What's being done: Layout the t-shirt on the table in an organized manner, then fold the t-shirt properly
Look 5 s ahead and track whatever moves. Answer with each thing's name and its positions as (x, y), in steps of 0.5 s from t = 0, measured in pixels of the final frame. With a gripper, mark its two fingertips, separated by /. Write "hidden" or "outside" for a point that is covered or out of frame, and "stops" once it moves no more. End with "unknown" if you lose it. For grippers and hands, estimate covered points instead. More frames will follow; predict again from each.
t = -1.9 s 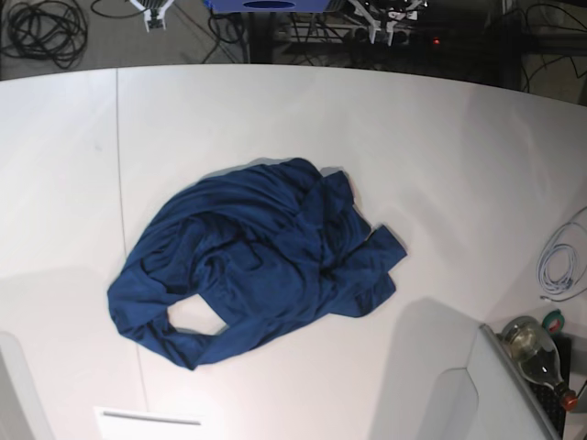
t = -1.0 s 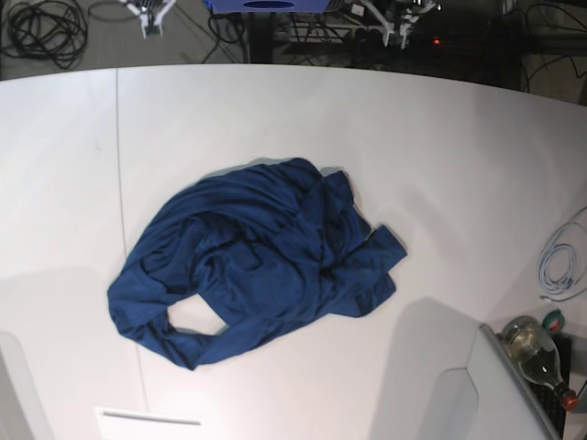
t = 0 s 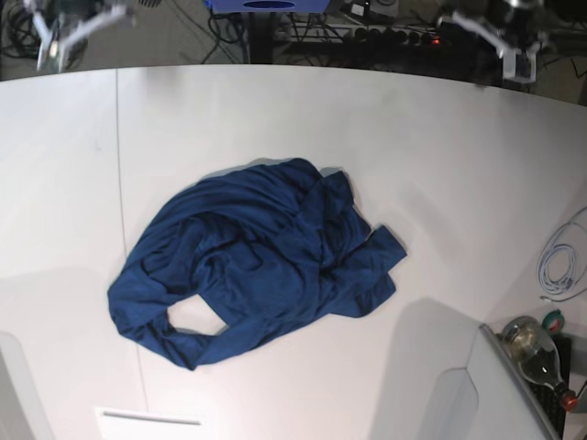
dark blue t-shirt: (257, 259) (257, 259) (257, 259) (252, 258) (244, 256) (241, 256) (242, 258) (243, 258) (241, 256) (240, 254) (234, 253)
robot's left gripper: (475, 82)/(475, 82) (407, 183)/(407, 183) (433, 174)/(427, 175) (432, 170)/(426, 171) (369, 206)/(363, 206) (296, 178)/(290, 176) (283, 173)/(277, 170) (307, 219)/(268, 204) (276, 214)/(276, 214) (298, 225)/(286, 222) (314, 212)/(294, 207)
robot's right gripper: (73, 57)/(73, 57) (140, 245)/(108, 252) (228, 227)/(198, 243) (185, 226)/(184, 227) (107, 198)/(106, 199) (67, 198)/(66, 199) (51, 267)/(50, 268) (56, 250)/(55, 250) (64, 234)/(63, 234) (64, 235)/(63, 236) (67, 231)/(66, 231)

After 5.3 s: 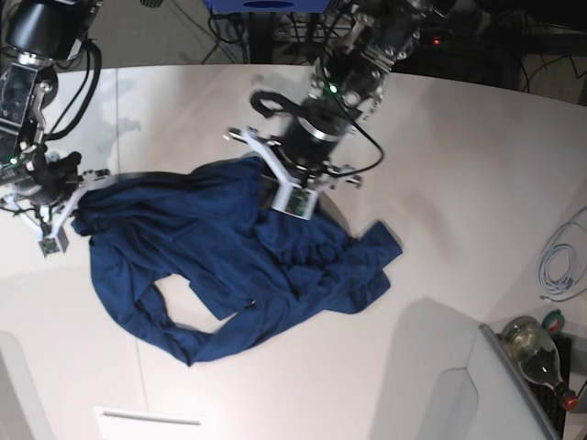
dark blue t-shirt: (229, 253) (213, 211) (222, 239) (247, 325) (244, 352) (246, 285) (246, 276) (246, 268) (246, 268) (239, 264) (230, 261)
robot's left gripper: (265, 201)/(264, 201) (184, 132)/(183, 131) (359, 254)/(358, 254) outside (417, 391)/(415, 391) (355, 176)/(354, 176) (321, 149)/(320, 149) (412, 189)/(376, 187) (403, 238)/(403, 238) (386, 138)/(386, 138) (466, 187)/(466, 187)
robot's right gripper: (78, 217)/(77, 217) (75, 233)/(74, 233) (122, 316)/(121, 316) outside (61, 415)/(60, 416) (122, 206)/(121, 206) (118, 184)/(102, 187) (171, 192)/(134, 208) (209, 172)/(208, 172) (118, 190)/(117, 190) (243, 249)/(223, 265)

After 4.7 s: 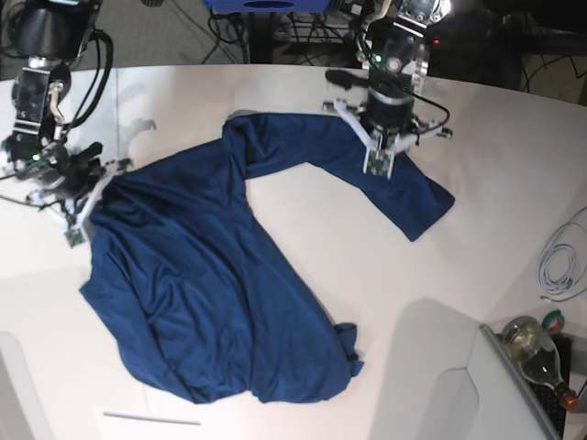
robot's left gripper: (380, 161)/(380, 161) (512, 150)/(512, 150) (546, 123)/(546, 123) (525, 152)/(524, 152) (452, 194)/(442, 197) (423, 227)/(381, 231) (374, 242)/(333, 251) (364, 238)/(362, 238) (375, 269)/(373, 269) (373, 297)/(372, 298) (403, 254)/(401, 254)
robot's right gripper: (105, 209)/(104, 209) (291, 256)/(262, 279) (295, 256)/(270, 274) (272, 214)/(271, 215) (185, 181)/(183, 182) (197, 199)/(167, 215) (180, 205)/(151, 219) (95, 193)/(59, 181) (215, 140)/(178, 169) (291, 114)/(265, 150) (226, 142)/(224, 144)

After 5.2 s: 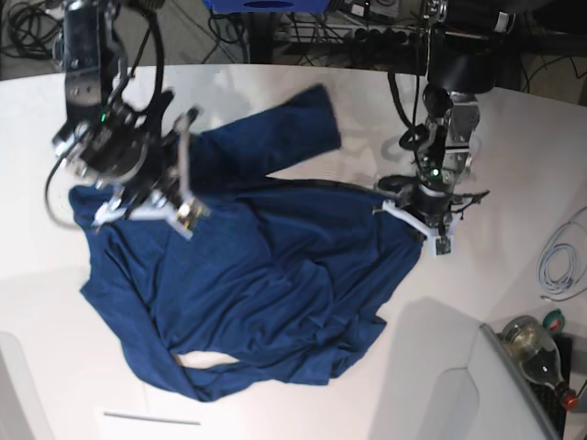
dark blue t-shirt: (237, 254) (243, 257) (243, 257) (247, 261) (251, 265) (265, 254) (265, 252) (263, 249) (255, 237) (246, 247) (235, 321)
robot's left gripper: (417, 232)/(415, 232) (417, 182)/(415, 182) (416, 178)/(414, 178) (416, 178)/(415, 178) (417, 176)/(416, 176) (440, 164)/(438, 164) (439, 161)/(437, 161) (439, 161)/(437, 161) (445, 176)/(443, 176) (443, 230)/(441, 230) (415, 400)/(413, 400)
robot's right gripper: (184, 193)/(181, 195) (215, 284)/(207, 289) (202, 139)/(167, 163) (166, 220)/(164, 221) (139, 284)/(99, 302) (97, 200)/(68, 196) (107, 182)/(79, 179) (123, 183)/(95, 180) (44, 177)/(41, 177) (45, 220)/(43, 220) (22, 408)/(20, 408)

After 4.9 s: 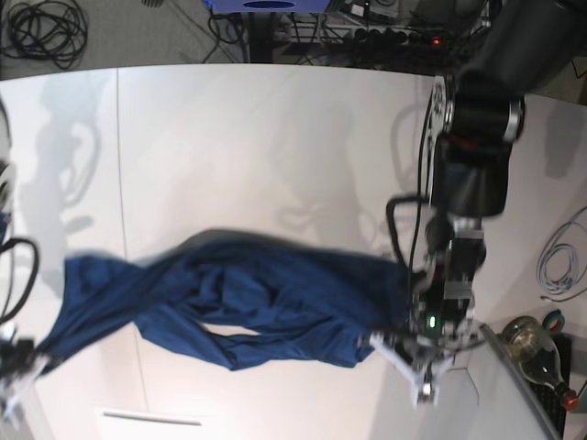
dark blue t-shirt: (240, 300) (216, 408) (229, 261) (229, 255) (233, 246) (247, 230) (246, 225) stops
robot's left gripper: (411, 356)/(409, 356) (438, 417)/(435, 417) (430, 197)/(428, 197) (444, 173)/(442, 174) (454, 170)/(452, 170) (467, 143)/(461, 144) (513, 124)/(482, 139) (491, 179)/(472, 188) (446, 189)/(446, 190) stops
robot's right gripper: (45, 366)/(42, 366) outside (45, 201)/(43, 201) (20, 180)/(18, 180) (25, 174)/(23, 174) (27, 156)/(25, 156) (23, 148)/outside (91, 188)/(58, 195) (97, 190)/(66, 194) (87, 192)/(87, 192) (75, 160)/(75, 160)

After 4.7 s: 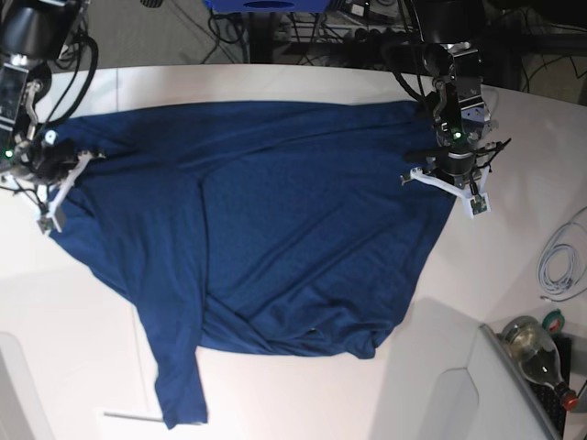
dark blue t-shirt: (246, 225) (242, 221) (238, 218) (238, 216) (235, 222) (229, 237) (229, 243) stops
robot's left gripper: (448, 188)/(447, 188) (448, 187)/(448, 187) (447, 189)/(447, 190) (456, 212)/(456, 212) (409, 242)/(408, 242) (410, 276)/(410, 276) (422, 272)/(422, 272) (459, 168)/(447, 174) (468, 144)/(447, 157) (524, 130)/(523, 130) (522, 128)/(522, 129)
robot's right gripper: (78, 188)/(77, 188) (77, 138)/(76, 138) (79, 82)/(79, 82) (78, 86)/(50, 96) (68, 179)/(67, 179) (57, 233)/(56, 233) (20, 245)/(18, 245) (89, 160)/(86, 161) (139, 160)/(136, 161) (227, 153)/(206, 172) (215, 155)/(203, 165)

